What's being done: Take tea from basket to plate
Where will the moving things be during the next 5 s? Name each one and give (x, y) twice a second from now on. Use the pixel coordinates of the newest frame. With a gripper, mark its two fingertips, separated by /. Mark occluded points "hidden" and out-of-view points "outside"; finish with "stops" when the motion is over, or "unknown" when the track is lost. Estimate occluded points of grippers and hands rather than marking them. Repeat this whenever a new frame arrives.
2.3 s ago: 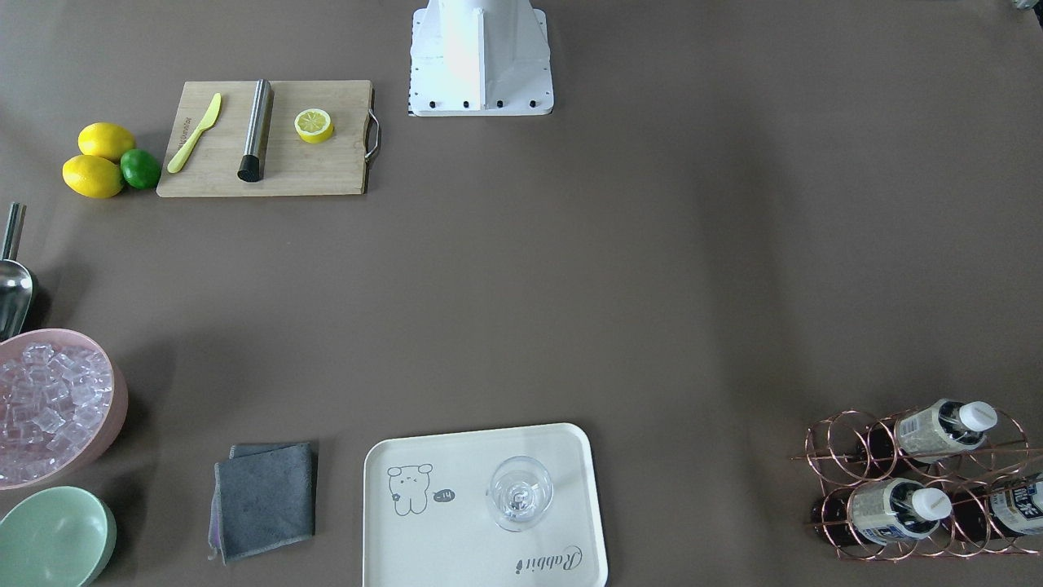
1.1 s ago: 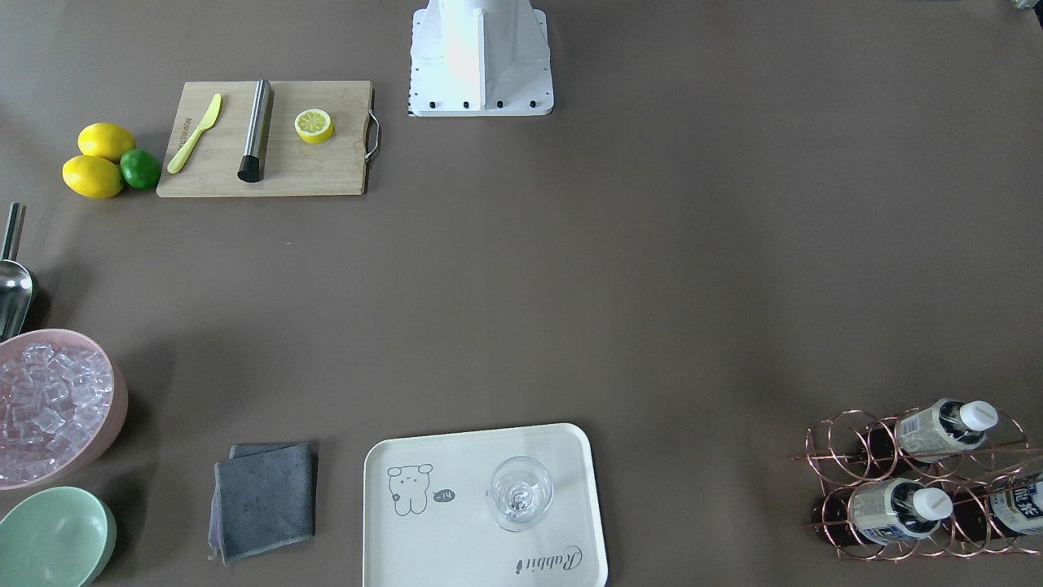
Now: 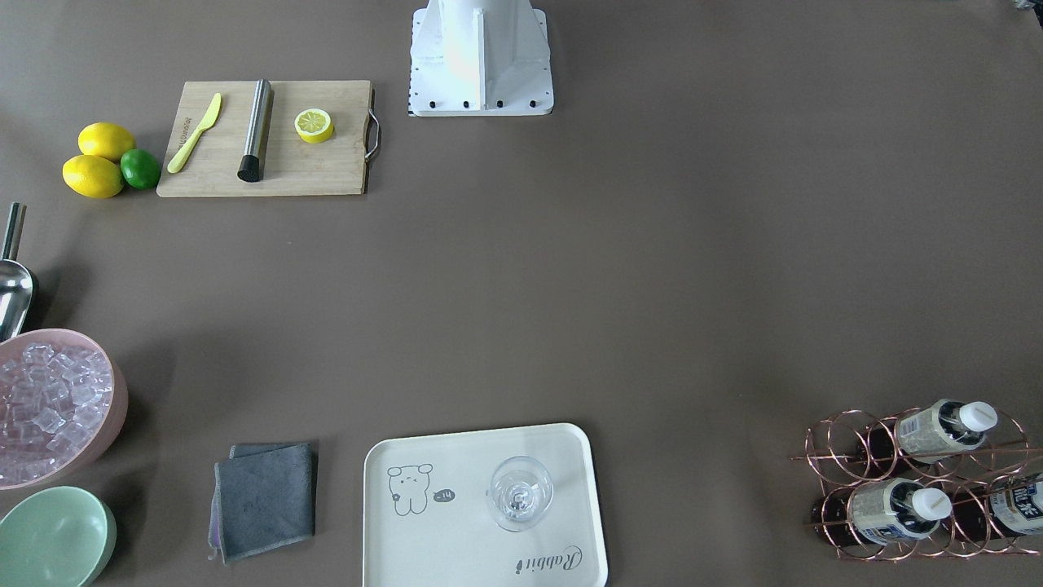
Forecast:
tea bottle with white cap: (880, 512) (880, 512) (880, 512) (880, 512) (882, 507) (891, 486) (891, 461) (783, 401) (673, 344) (559, 302) (444, 260)
tea bottle with white cap: (926, 434) (926, 434) (926, 434) (926, 434) (927, 427) (930, 398) (925, 367) (816, 309) (709, 257) (609, 229) (510, 202)
tea bottle with white cap: (1014, 509) (1014, 509) (1014, 509) (1014, 509) (1016, 501) (1025, 466) (1024, 428) (915, 361) (806, 303) (693, 285) (581, 267)
copper wire basket: (932, 484) (932, 484) (932, 484) (932, 484) (933, 478) (934, 452) (927, 422) (820, 355) (714, 295) (611, 263) (507, 231)
robot's left gripper: outside outside outside outside outside/(1040, 426) outside outside (1002, 262)/(978, 244) (799, 209)/(784, 191) (633, 182)/(627, 166) (506, 161)/(506, 146)
robot's right gripper: outside outside (63, 264)/outside (107, 278)/(26, 290) (124, 279)/(44, 292) (132, 278)/(52, 292) (131, 278)/(51, 291) (130, 277)/(50, 291) (122, 277)/(43, 290) stops

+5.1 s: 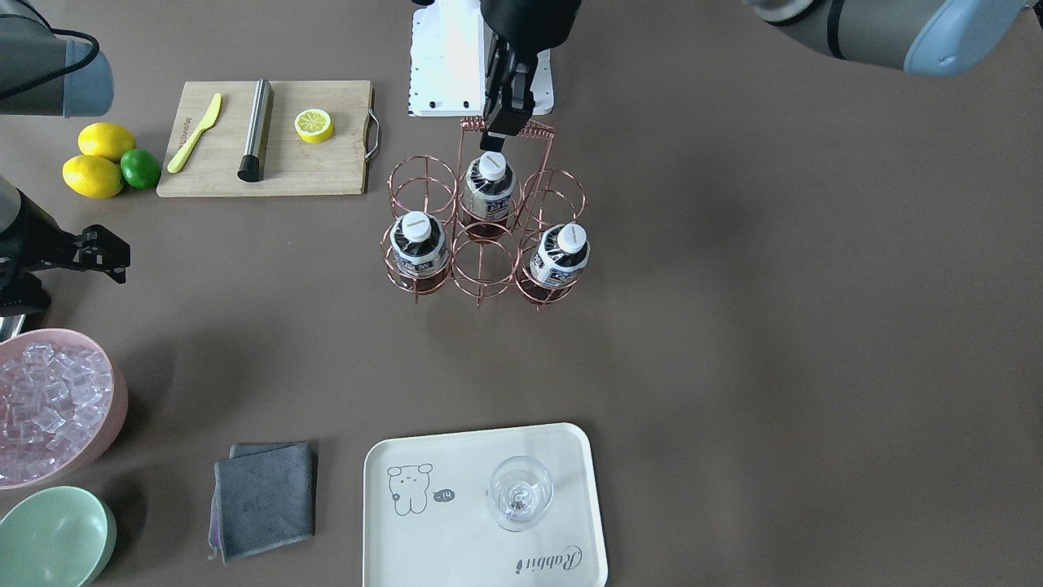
tea bottle with white cap: (419, 251) (406, 249) (394, 248) (395, 252) (396, 256) (400, 252) (400, 252) (399, 254) (399, 253) (398, 250) (385, 238)
tea bottle with white cap: (487, 196) (473, 196) (461, 196) stops
tea bottle with white cap: (556, 263) (540, 260) (526, 258) stops
copper wire basket: (484, 223) (470, 223) (458, 222) stops
robot's left gripper: (488, 159)/(488, 145) (455, 158)/(456, 144) (455, 167)/(455, 153) (452, 188)/(452, 174) (457, 190)/(457, 176) (461, 193)/(461, 178) stops
robot's right gripper: (120, 276)/(42, 288) (150, 265)/(83, 266) (215, 276)/(156, 270) (295, 289)/(239, 265) (368, 271)/(316, 245) (401, 248)/(358, 230) (417, 241)/(372, 223) (410, 241)/(377, 228) (411, 245)/(372, 230) (408, 242)/(385, 233) (396, 227)/(373, 217)

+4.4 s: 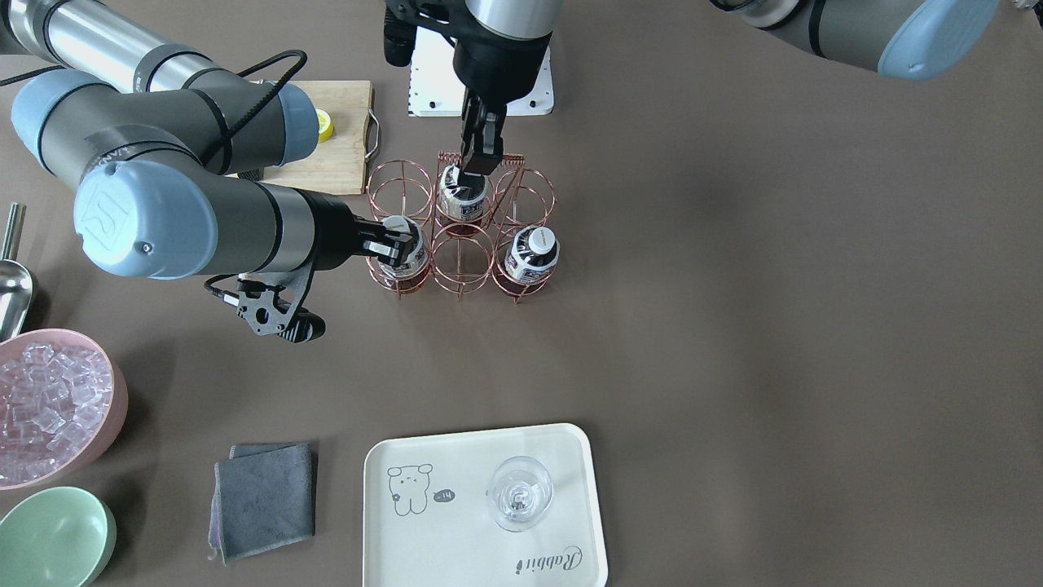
tea bottle with white cap: (399, 251) (386, 240) (374, 228) (355, 313) (341, 401) (346, 439) (367, 451) (389, 463) (403, 469) (408, 468) (413, 467)
tea bottle with white cap: (463, 199) (462, 200) (461, 200) (467, 208) (478, 212) (517, 204) (646, 237) (774, 270) (866, 320) (917, 392) (968, 463)
tea bottle with white cap: (530, 259) (530, 258) (530, 256) (535, 271) (546, 280) (590, 272) (728, 303) (865, 334) (956, 385) (993, 459) (1030, 533)
copper wire basket: (461, 227) (460, 228) (460, 230) (463, 238) (471, 242) (511, 233) (643, 274) (774, 314) (866, 367) (912, 433) (958, 499)
robot's left gripper: (463, 194)/(463, 180) (464, 195)/(464, 182) (469, 199)/(469, 185) (473, 196)/(473, 182) (485, 176)/(484, 162) (528, 168)/(525, 154) (719, 151)/(707, 136) (936, 208)/(917, 191) outside outside outside
robot's right gripper: (408, 242)/(384, 233) (400, 231)/(376, 222) (364, 188)/(341, 176) (342, 277)/(319, 258) (326, 398)/(302, 377) (330, 428)/(306, 412) (364, 437)/(336, 429) (375, 453)/(346, 447) (389, 464)/(361, 460) (398, 462)/(371, 459) (413, 456)/(374, 452)

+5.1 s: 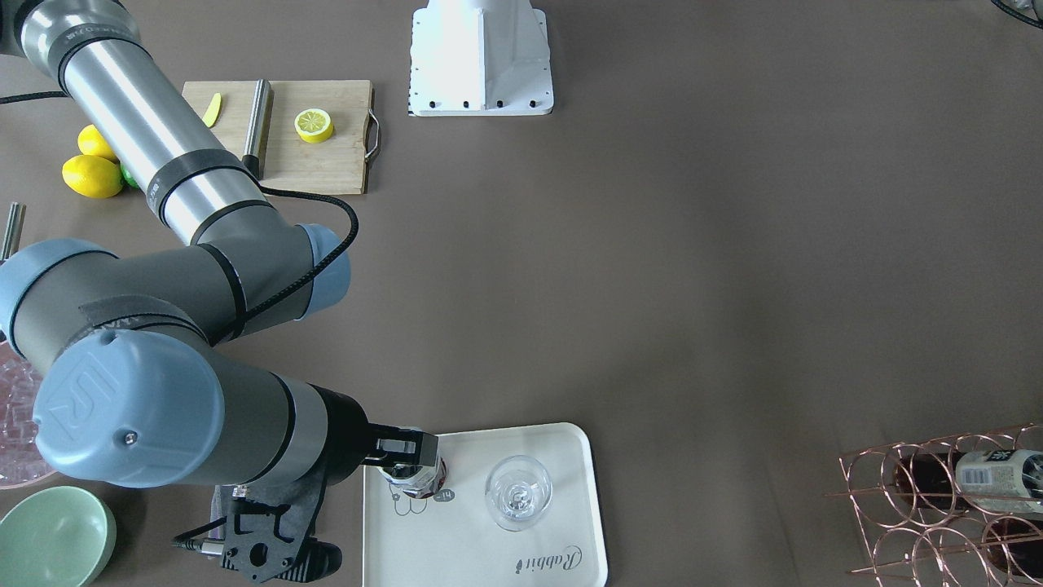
tea bottle with white cap: (979, 479) (975, 479) (970, 479) (962, 478) (947, 475) (933, 471) stops
tea bottle with white cap: (1038, 549) (1039, 553) (1039, 556) (1037, 558) (1027, 558) (1017, 559) stops
copper wire basket: (968, 514) (965, 515) (962, 516) (956, 517) (945, 516) (933, 516) stops
robot's right gripper: (420, 454)/(373, 449) (420, 410)/(358, 406) (313, 335)/(252, 334) (140, 267)/(72, 271) outside outside outside outside outside outside outside

